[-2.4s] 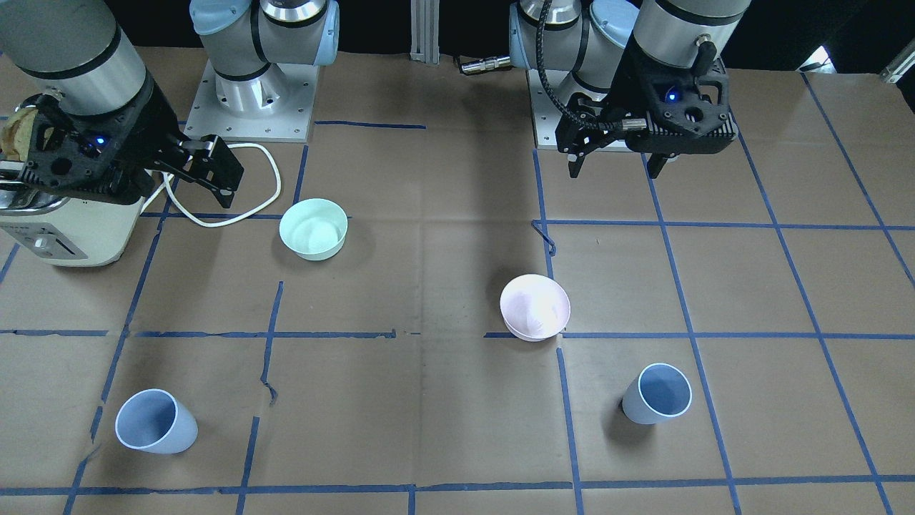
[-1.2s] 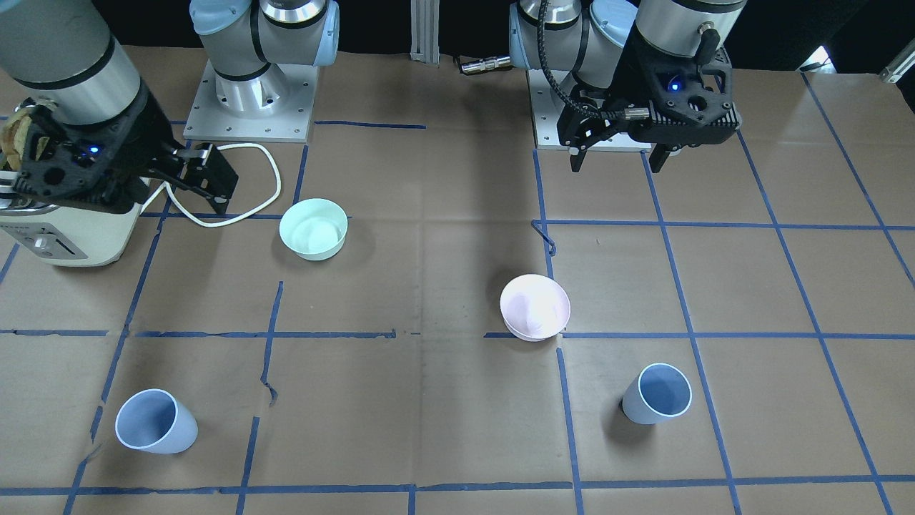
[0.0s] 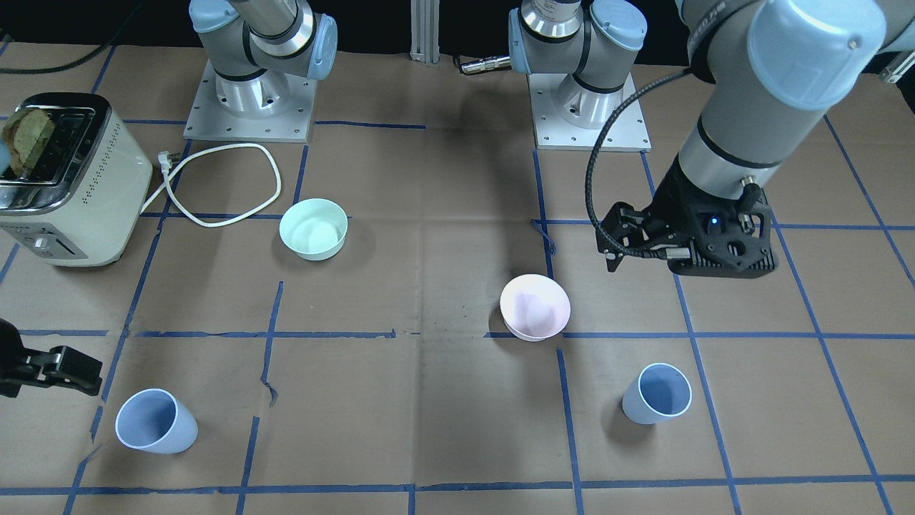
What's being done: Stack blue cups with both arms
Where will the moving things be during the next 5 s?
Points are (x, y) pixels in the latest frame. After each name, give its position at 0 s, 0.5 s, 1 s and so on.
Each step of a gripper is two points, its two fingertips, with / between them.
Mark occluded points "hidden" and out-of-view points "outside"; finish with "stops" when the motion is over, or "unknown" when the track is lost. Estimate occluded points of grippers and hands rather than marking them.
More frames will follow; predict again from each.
blue cup: (154, 422) (154, 422) (154, 422) (140, 396) (125, 367) (113, 331) (122, 251) (126, 248) (130, 245) (130, 245) (178, 259)
blue cup: (656, 393) (656, 393) (656, 393) (656, 394) (656, 395) (649, 397) (588, 399) (508, 385) (429, 370) (419, 374) (415, 375)
robot's left gripper: (681, 270)/(610, 267) (672, 341)/(607, 337) (667, 374)/(605, 371) (671, 388)/(613, 387) (654, 391)/(614, 390) (634, 395)/(630, 395) (567, 404)/(564, 404) (454, 385)/(451, 385) (403, 366)/(400, 366) (408, 369)/(390, 368) (445, 346)/(382, 343)
robot's right gripper: (93, 384)/(18, 385) (131, 409)/(64, 411) (145, 410)/(87, 412) (129, 411)/(115, 412) (111, 411)/(107, 411) (73, 319)/(68, 319) (83, 243)/(79, 243) (93, 237)/(88, 237) (93, 236)/(89, 236) (94, 236)/(89, 236) (92, 246)/(88, 246)

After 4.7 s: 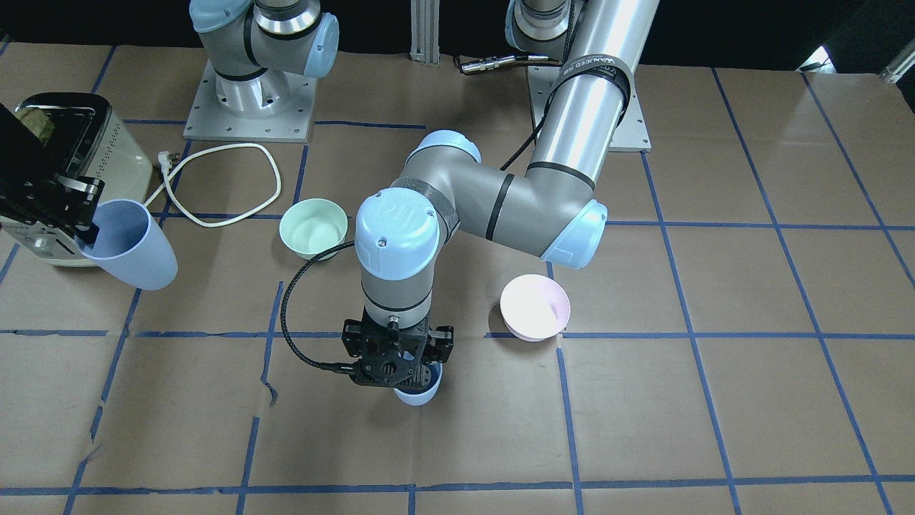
blue cup: (130, 245) (209, 269) (287, 293) (366, 317) (393, 333) (412, 347) (416, 355) (415, 361) stops
robot's left gripper: (420, 365)/(379, 363) (475, 324)/(409, 321) (580, 235)/(507, 231) (611, 190)/(539, 187) (612, 182)/(540, 179) stops
robot's right gripper: (93, 237)/(88, 237) (108, 258)/(103, 257) (198, 291)/(193, 290) (330, 305)/(326, 305) (380, 316)/(376, 316) (386, 334)/(382, 333) (388, 343)/(384, 342) (393, 353)/(383, 351) (405, 353)/(344, 345) (318, 284)/(241, 275) (239, 202)/(163, 194)

